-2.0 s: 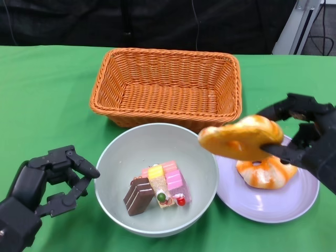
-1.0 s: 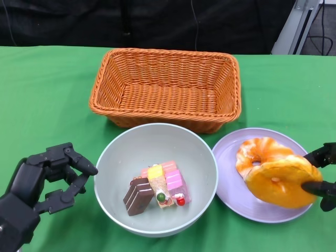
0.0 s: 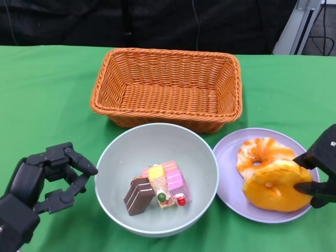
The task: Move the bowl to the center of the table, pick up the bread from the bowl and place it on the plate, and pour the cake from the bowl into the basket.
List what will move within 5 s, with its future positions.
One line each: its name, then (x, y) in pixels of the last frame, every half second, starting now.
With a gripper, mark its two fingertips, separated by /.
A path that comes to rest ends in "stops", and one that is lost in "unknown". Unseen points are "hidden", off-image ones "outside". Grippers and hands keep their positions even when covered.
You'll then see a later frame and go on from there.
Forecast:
golden ring-shaped bread: (278, 186) (276, 183) (275, 183) (274, 183) stops
left black robot gripper: (87, 175)/(97, 172) (87, 175)/(97, 172) (87, 176)/(97, 173) (88, 176)/(97, 173) (88, 177)/(98, 174) (89, 178)/(98, 175) (90, 179)/(98, 177) (89, 180)/(97, 177) (89, 180)/(97, 177) (89, 185)/(99, 180) (92, 207)/(111, 194)
right black robot gripper: (294, 187)/(291, 162) (291, 181)/(291, 147) (291, 179)/(294, 135) (290, 175)/(297, 123) (283, 166)/(294, 113) (273, 159)/(283, 107) (269, 149)/(280, 96) (273, 133)/(288, 78) (275, 123)/(288, 68) (272, 133)/(271, 85) (273, 150)/(270, 119)

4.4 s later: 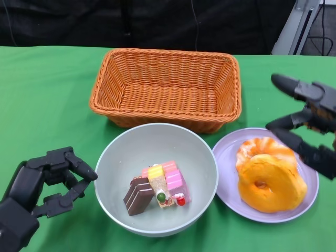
pale green bowl: (157, 180) (157, 180) (157, 180) (157, 180) (157, 180) (156, 180) (154, 180) (156, 174) (151, 183) (135, 163) (151, 122)
chocolate cake slice: (139, 196) (139, 196) (139, 196) (139, 196) (139, 196) (139, 196) (140, 196) (141, 191) (135, 198) (118, 178) hidden
yellow cake slice: (160, 185) (160, 185) (160, 185) (160, 185) (160, 185) (160, 186) (159, 187) (161, 182) (155, 192) (140, 171) (149, 121)
bright pink cake slice: (178, 187) (178, 187) (178, 187) (178, 187) (178, 187) (178, 187) (178, 187) (179, 182) (173, 192) (159, 166) hidden
salmon pink cake slice: (160, 172) (160, 172) (160, 172) (160, 172) (160, 172) (160, 171) (161, 171) (161, 167) (158, 179) (141, 164) hidden
left black robot gripper: (88, 180)/(97, 177) (92, 203)/(109, 191) (95, 225)/(121, 205) (100, 241)/(132, 216) (107, 232)/(136, 212) (115, 234)/(142, 214) (123, 238)/(149, 219) (132, 232)/(151, 217) (122, 239)/(140, 219) (106, 222)/(117, 194) (127, 177)/(126, 137)
right black robot gripper: (272, 130)/(271, 78) (273, 147)/(270, 112) (274, 164)/(269, 146) (274, 180)/(267, 175) (271, 187)/(262, 182) (270, 189)/(261, 183) (270, 189)/(261, 183) (268, 191)/(261, 185) (267, 191)/(260, 185) (266, 191)/(258, 185) (263, 193)/(256, 188)

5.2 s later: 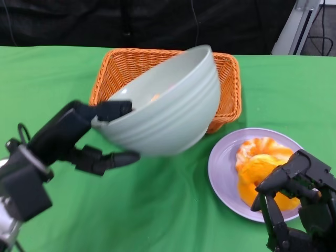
pale green bowl: (160, 104) (181, 68) (201, 58) (213, 41) (212, 34) (212, 19) (205, 22) (201, 20) (205, 15) (211, 3) (203, 17)
chocolate cake slice: hidden hidden hidden hidden hidden hidden hidden (179, 91) (164, 103) stops
yellow cake slice: (156, 100) (174, 69) (197, 51) hidden hidden hidden hidden (171, 84) (161, 92) stops
bright pink cake slice: hidden (190, 61) (211, 48) hidden hidden hidden hidden hidden hidden (141, 86) (141, 86)
salmon pink cake slice: hidden hidden hidden hidden hidden hidden hidden (188, 91) (177, 88) stops
left black robot gripper: (139, 156)/(133, 111) (163, 120)/(157, 76) (192, 93)/(192, 53) (215, 70)/(205, 29) (209, 47)/(186, 15) (200, 19)/(173, 2) (185, 9)/(162, 6) (176, 2)/(157, 13) (180, 1)/(160, 9) (191, 3)/(165, 0) (185, 30)/(163, 22)
right black robot gripper: (262, 195)/(256, 189) (260, 195)/(254, 190) (259, 197)/(252, 191) (258, 198)/(251, 193) (257, 200)/(250, 195) (256, 201)/(249, 195) (255, 202)/(247, 196) (255, 202)/(247, 197) stops

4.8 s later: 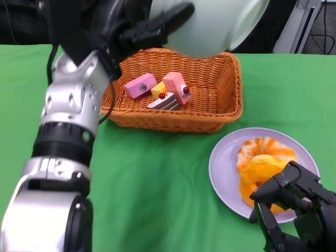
pale green bowl: (209, 0) (193, 42) (177, 84) (161, 123) (145, 158) (134, 180) (131, 181) stops
left black robot gripper: (193, 6)/(165, 0) (172, 66)/(160, 56) (151, 126)/(155, 111) (131, 175)/(144, 159) (112, 209)/(125, 196) (101, 233)/(118, 216) (102, 241)/(128, 210) (108, 239)/(136, 185) (127, 219)/(146, 158) (136, 205)/(149, 183) (128, 206)/(139, 212)
right black robot gripper: (257, 203)/(250, 197) (257, 203)/(250, 197) (258, 203)/(250, 197) (258, 202)/(250, 197) (260, 202)/(252, 196) (261, 201)/(252, 196) (261, 201)/(252, 196) (260, 201)/(251, 196) (257, 203)/(248, 198) (246, 209)/(238, 204) (236, 216)/(229, 211)

